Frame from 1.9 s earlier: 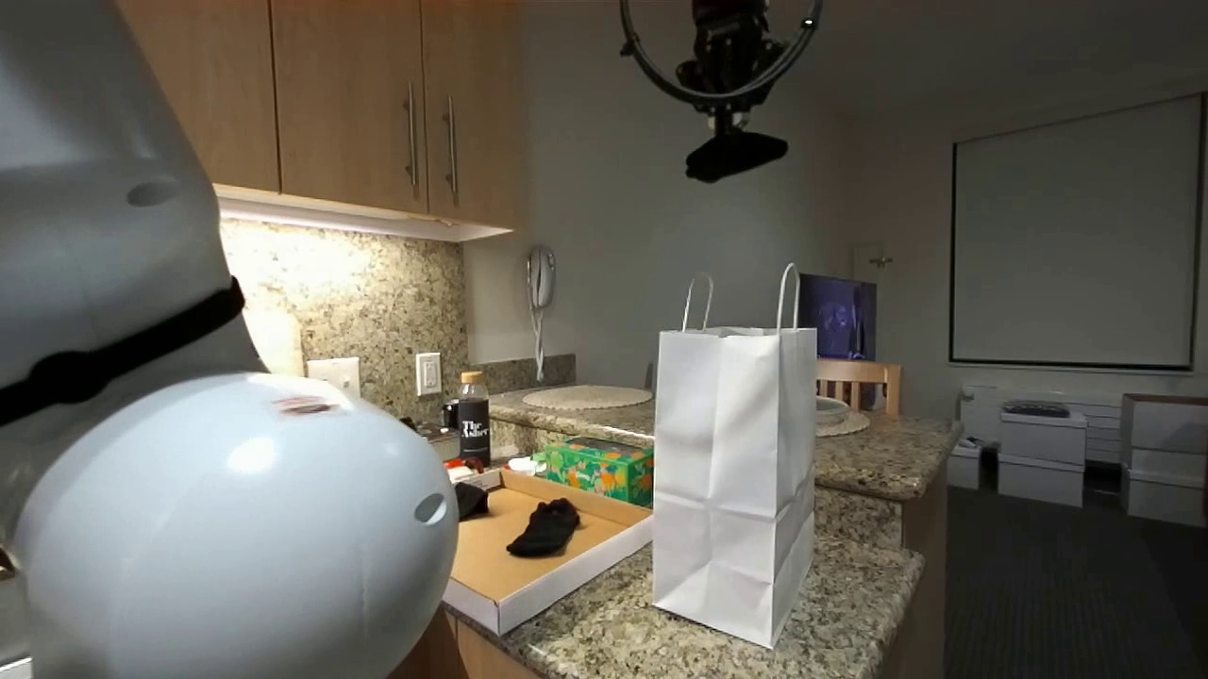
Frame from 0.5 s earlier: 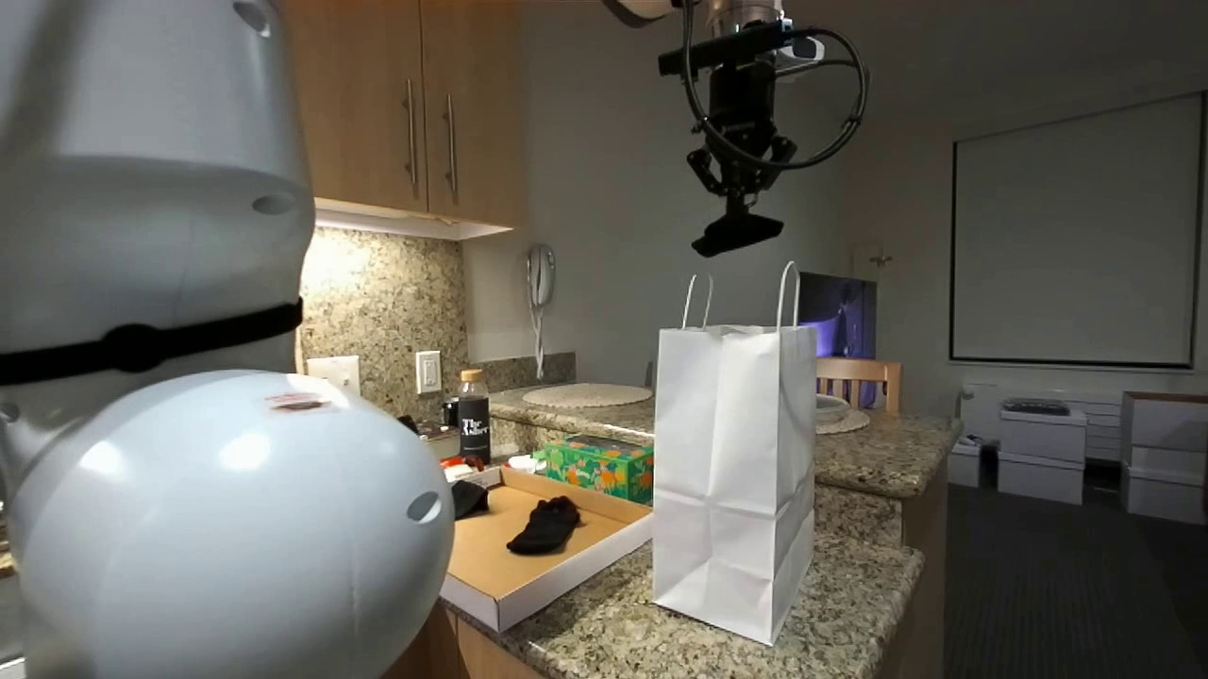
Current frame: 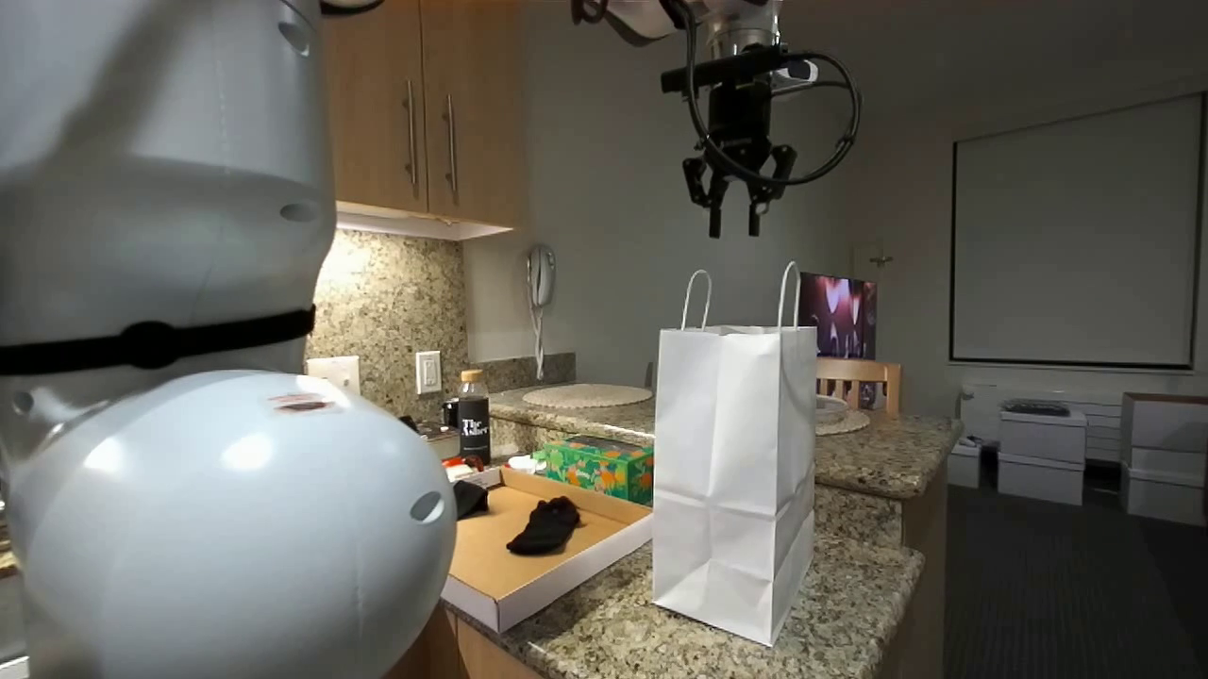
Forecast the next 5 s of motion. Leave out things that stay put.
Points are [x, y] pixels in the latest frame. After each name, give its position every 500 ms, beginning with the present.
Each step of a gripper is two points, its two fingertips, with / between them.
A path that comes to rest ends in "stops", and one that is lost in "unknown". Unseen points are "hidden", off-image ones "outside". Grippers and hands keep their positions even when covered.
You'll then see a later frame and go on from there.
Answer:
black sock: [546, 526] [546, 526] [546, 526] [546, 526] [546, 526] [546, 526] [544, 526] [539, 524] [531, 489] [538, 399] [560, 277]
gripper: [752, 235]/[718, 237] [640, 179]/[584, 184] [547, 293]/[499, 292] [554, 426]/[514, 417] [566, 515]/[531, 501] [577, 522]/[546, 509] [568, 521]/[554, 515] [561, 515]/[558, 513] [551, 482]/[548, 480] [551, 381]/[547, 380] [575, 253]/[571, 254]

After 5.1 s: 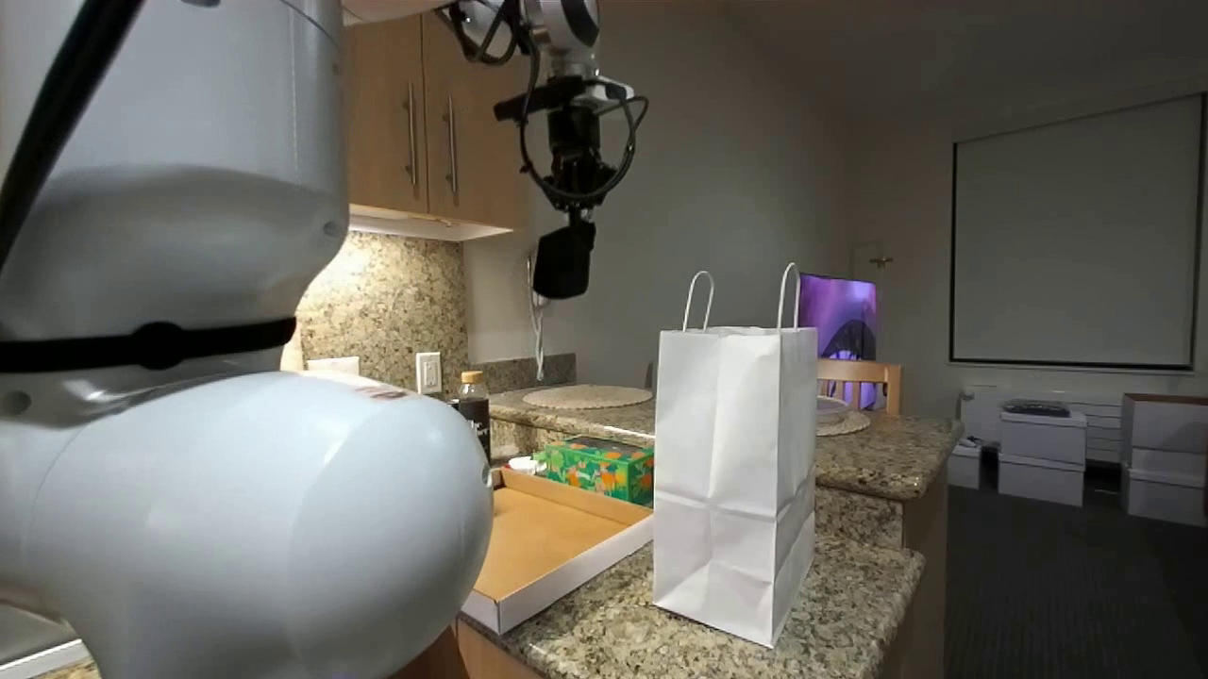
black sock: [562, 260] [676, 200] [729, 225] hidden hidden hidden hidden hidden hidden hidden hidden
gripper: [583, 236]/[579, 237] [694, 159]/[689, 161] [758, 190]/[753, 191] [755, 196]/[728, 201] [641, 175]/[594, 180] [532, 270]/[489, 269] [500, 398]/[459, 392] [488, 503]/[448, 495] [500, 503]/[474, 497] [497, 505]/[489, 503] [512, 458]/[506, 457]

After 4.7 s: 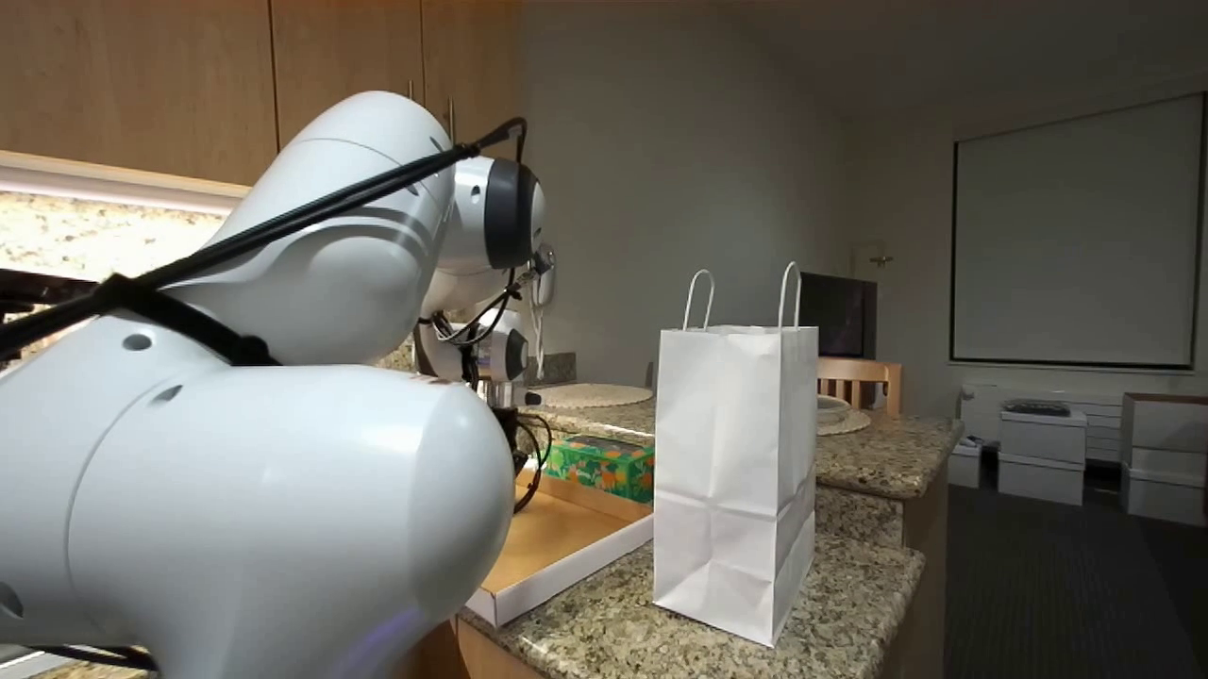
black sock: hidden hidden [549, 319] [625, 222] [738, 148] [791, 172] [734, 200] hidden hidden hidden hidden
gripper: [497, 502]/[491, 501] [522, 422]/[516, 421] [562, 314]/[556, 315] [638, 219]/[631, 220] [769, 137]/[759, 138] [815, 174]/[803, 176] [746, 210]/[735, 211] [768, 218]/[729, 223] [691, 198]/[633, 206] [568, 237]/[517, 240] [525, 360]/[493, 352]

